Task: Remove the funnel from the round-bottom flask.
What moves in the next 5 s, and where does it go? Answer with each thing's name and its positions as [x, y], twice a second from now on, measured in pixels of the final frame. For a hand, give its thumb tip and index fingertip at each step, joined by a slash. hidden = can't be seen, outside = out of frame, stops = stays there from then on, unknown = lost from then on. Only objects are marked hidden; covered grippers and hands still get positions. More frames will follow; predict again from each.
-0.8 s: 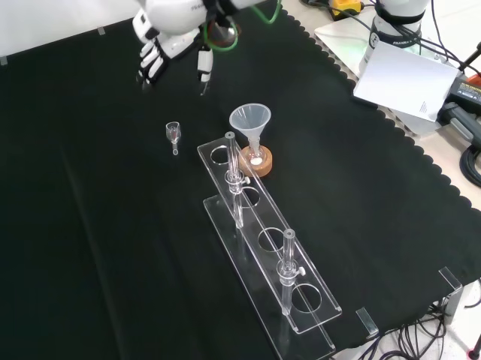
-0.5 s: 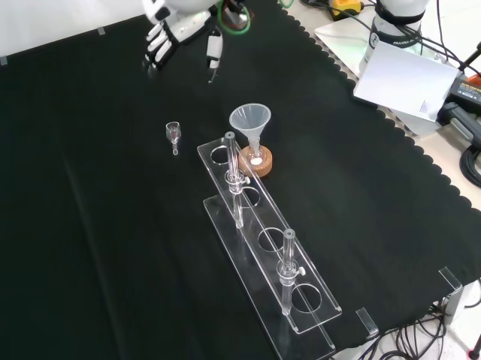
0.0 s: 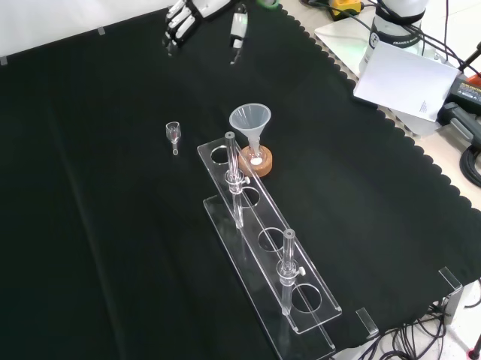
white five-fingered robot hand: [233, 62]/[171, 55] [263, 57]/[197, 51] [289, 61]/[219, 61] [288, 80]/[217, 81] [286, 99]/[215, 102] [285, 113]/[213, 117] [284, 119]/[213, 124] [281, 123]/[211, 128] [279, 127]/[211, 131] [277, 129]/[213, 133] [283, 129]/[226, 133]

